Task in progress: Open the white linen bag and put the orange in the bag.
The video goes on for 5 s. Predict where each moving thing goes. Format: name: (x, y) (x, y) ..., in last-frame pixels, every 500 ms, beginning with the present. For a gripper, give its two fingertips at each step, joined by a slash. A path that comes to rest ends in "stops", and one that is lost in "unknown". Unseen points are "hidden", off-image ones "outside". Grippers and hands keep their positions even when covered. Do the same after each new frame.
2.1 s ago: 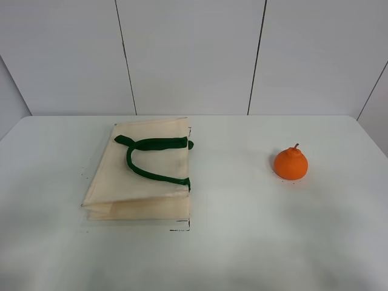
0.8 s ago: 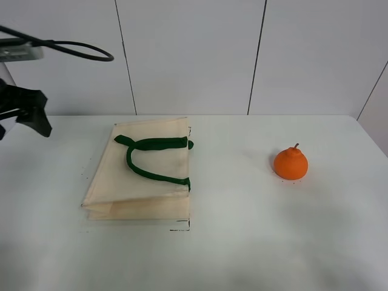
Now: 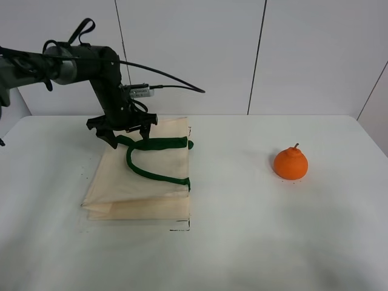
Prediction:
linen bag with green handles: (142, 171) (142, 171) (142, 171) (142, 166) (141, 158) (141, 153) (142, 152) (143, 152) (144, 151) stops
orange: (290, 164) (290, 164) (290, 164) (290, 164) (290, 164) (290, 164) (291, 164) (291, 164) (278, 130) (237, 97) (173, 114)
left gripper: (115, 149)/(146, 142) (119, 169)/(148, 166) (127, 160)/(139, 159) (126, 127)/(130, 127) (117, 78)/(123, 79) (112, 47)/(118, 49) (113, 47)/(120, 49) (115, 47)/(121, 49) (114, 45)/(121, 46) (112, 41)/(119, 42) (112, 41)/(119, 41)
right gripper: outside outside outside outside outside outside outside (283, 165)/(303, 159) (271, 130)/(290, 125) (231, 96)/(248, 93) (167, 113)/(183, 110)

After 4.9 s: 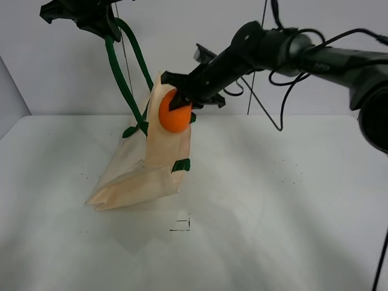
linen bag with green handles: (145, 150) (145, 150) (147, 153) (147, 153) (147, 153) (147, 153) (147, 153) (147, 153) (148, 157) (149, 164) (149, 164)
orange: (175, 111) (164, 128) (139, 161) (139, 161) (139, 161) (139, 161) (139, 161) (139, 161) (139, 161) hidden hidden
left gripper: (112, 41)/(119, 41) (112, 41)/(119, 41) (113, 41)/(119, 42) (112, 41)/(119, 42) (112, 41)/(119, 41) (112, 41)/(119, 41) (112, 41)/(119, 41) (112, 41)/(119, 41) (123, 66)/(130, 67) (136, 112)/(149, 113) (115, 122)/(143, 124)
right gripper: (170, 110)/(186, 107) (150, 125)/(172, 126) (182, 125)/(216, 120) (230, 121)/(265, 118) (277, 116)/(313, 115) outside outside outside outside outside outside

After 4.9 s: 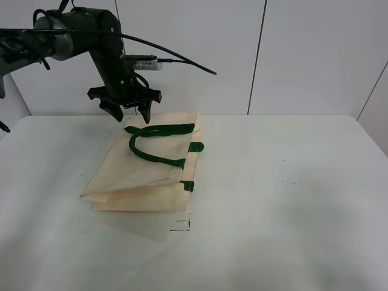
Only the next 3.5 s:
left gripper: (120, 121)/(147, 123) (91, 126)/(121, 127) (62, 131)/(95, 131) (25, 145)/(63, 145) outside outside outside outside

